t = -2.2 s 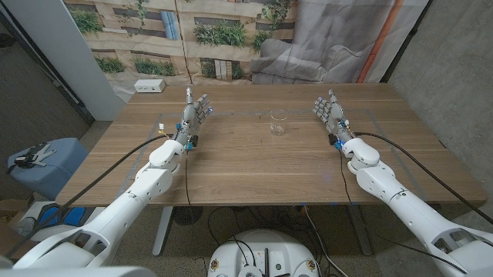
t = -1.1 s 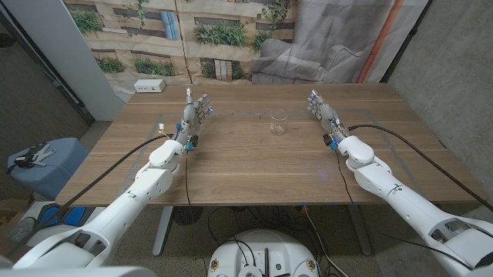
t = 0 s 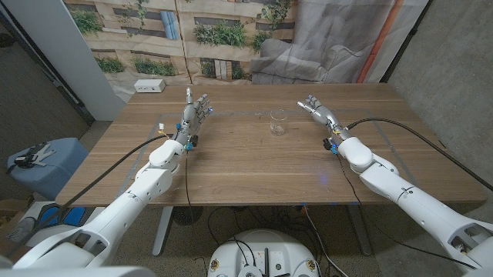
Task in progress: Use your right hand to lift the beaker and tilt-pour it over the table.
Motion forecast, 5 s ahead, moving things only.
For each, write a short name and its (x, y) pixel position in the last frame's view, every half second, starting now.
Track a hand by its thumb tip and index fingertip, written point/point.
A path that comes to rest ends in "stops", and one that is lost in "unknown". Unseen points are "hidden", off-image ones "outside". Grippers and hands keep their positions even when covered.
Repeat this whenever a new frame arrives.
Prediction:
right robot hand: (298, 103)/(310, 95) (291, 111)/(306, 99) (283, 119)/(300, 102) (278, 124)/(295, 106) (276, 127)/(292, 109) (274, 129)/(290, 110) (273, 129)/(286, 111) (272, 128)/(283, 111) (272, 127)/(281, 112) stops

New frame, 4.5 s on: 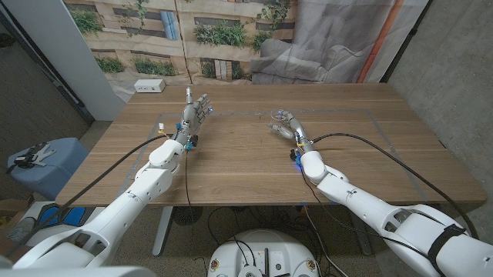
clear glass beaker: (277, 122) (278, 122) (279, 121) (281, 117) (284, 111) (288, 107) (291, 106) stops
right robot hand: (271, 126)/(278, 112) (271, 124)/(278, 112) (272, 122)/(278, 112) (274, 118)/(280, 109) (276, 113)/(283, 102) (280, 110)/(287, 98) (283, 110)/(289, 97) (285, 110)/(289, 96) (287, 113)/(289, 98) (287, 116)/(288, 100) (288, 120)/(287, 102)

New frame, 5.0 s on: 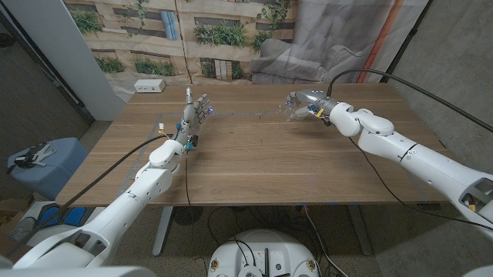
clear glass beaker: (292, 109) (293, 110) (294, 113) (296, 116) (297, 118) (298, 119) (299, 120) (299, 120) (298, 118) stops
right robot hand: (288, 120)/(287, 102) (290, 123)/(288, 106) (292, 127)/(289, 109) (294, 131)/(291, 113) (296, 133)/(293, 116) (297, 134)/(293, 117) (298, 135)/(294, 118) (298, 135)/(294, 118) (296, 131)/(293, 116) (293, 126)/(291, 114) (291, 123)/(290, 112)

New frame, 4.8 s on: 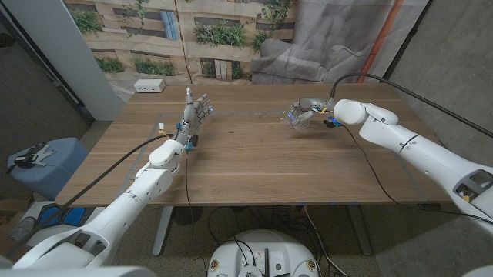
clear glass beaker: (295, 116) (295, 115) (294, 115) (293, 115) (292, 116) (289, 116) (285, 117) (284, 120) (284, 123) stops
right robot hand: (292, 124)/(290, 112) (289, 121)/(290, 110) (287, 118)/(289, 109) (285, 117)/(288, 109) (283, 116)/(288, 109) (280, 116)/(285, 109) (277, 117)/(282, 109) (277, 121)/(282, 111) (277, 125)/(281, 113) stops

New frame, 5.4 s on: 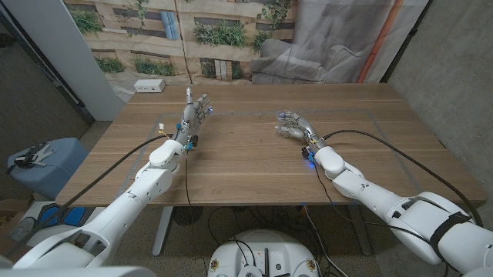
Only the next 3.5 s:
right robot hand: (276, 127)/(280, 116) (275, 127)/(280, 116) (274, 127)/(281, 114) (273, 126)/(281, 111) (278, 120)/(287, 105) (286, 111)/(294, 101) (296, 101)/(304, 96) (305, 94)/(313, 93)

